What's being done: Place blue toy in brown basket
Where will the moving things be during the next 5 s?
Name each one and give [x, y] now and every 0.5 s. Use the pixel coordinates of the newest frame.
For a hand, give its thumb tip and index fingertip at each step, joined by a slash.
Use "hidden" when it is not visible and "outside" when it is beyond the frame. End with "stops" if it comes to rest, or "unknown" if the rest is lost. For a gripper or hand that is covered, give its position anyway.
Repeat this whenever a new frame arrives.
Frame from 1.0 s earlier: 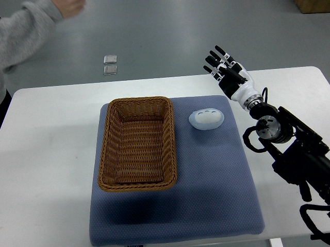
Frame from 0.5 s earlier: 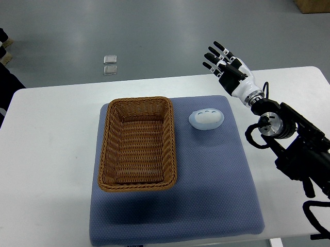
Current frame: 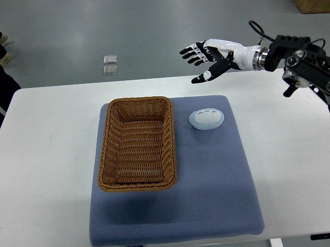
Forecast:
light blue plush toy: [206, 119] [206, 119] [206, 119] [207, 120] [210, 117] [195, 102] [151, 108] [136, 124] [145, 134] [147, 138] [144, 138]
five-fingered robot hand: [193, 81]/[180, 52] [207, 104]/[189, 83] [208, 122]/[191, 102] [207, 128]/[191, 110] [207, 123]/[196, 107] [191, 105]/[183, 91] [146, 111]/[136, 96] [132, 127]/[121, 111] [142, 138]/[132, 123] [146, 143]/[133, 126] [139, 133]/[123, 112]

